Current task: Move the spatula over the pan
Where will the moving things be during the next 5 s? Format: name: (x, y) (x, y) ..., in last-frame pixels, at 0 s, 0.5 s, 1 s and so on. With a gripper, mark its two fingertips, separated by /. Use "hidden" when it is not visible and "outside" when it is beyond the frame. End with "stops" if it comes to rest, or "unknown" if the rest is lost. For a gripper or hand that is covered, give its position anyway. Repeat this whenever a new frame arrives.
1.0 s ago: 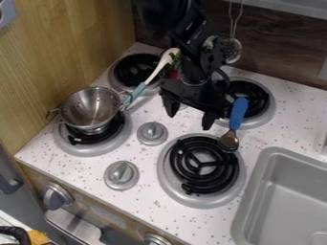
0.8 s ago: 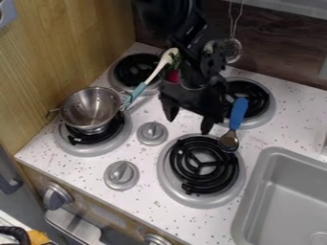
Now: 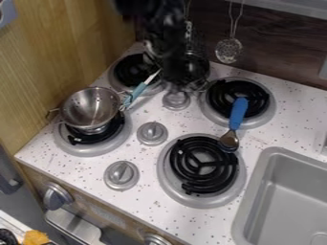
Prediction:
spatula with teal handle: (150, 79) (150, 79) (150, 79) (150, 78) (151, 77) (154, 77) (155, 75) (157, 69) (159, 62) (156, 63) (146, 75)
black robot gripper: (152, 75)/(176, 90) (132, 81)/(157, 91) (122, 91)/(147, 100) (129, 92)/(145, 99) (135, 93)/(145, 99) (139, 93)/(150, 99) (142, 92)/(151, 97) (143, 84)/(153, 90) (146, 78)/(155, 84) (144, 82)/(156, 86) (136, 97)/(153, 99)

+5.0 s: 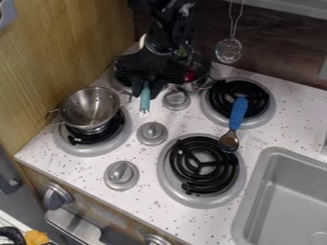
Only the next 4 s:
spatula with teal handle: (146, 75) (121, 85) (98, 92) (89, 92) (85, 98) (83, 104) (84, 107) stops
black robot gripper: (136, 97)/(153, 99) (109, 107)/(125, 109) (80, 113)/(97, 117) (71, 113)/(87, 116) (67, 116)/(83, 120) (64, 120)/(82, 124) (57, 118)/(87, 124) (62, 108)/(98, 113) (89, 90)/(125, 95)

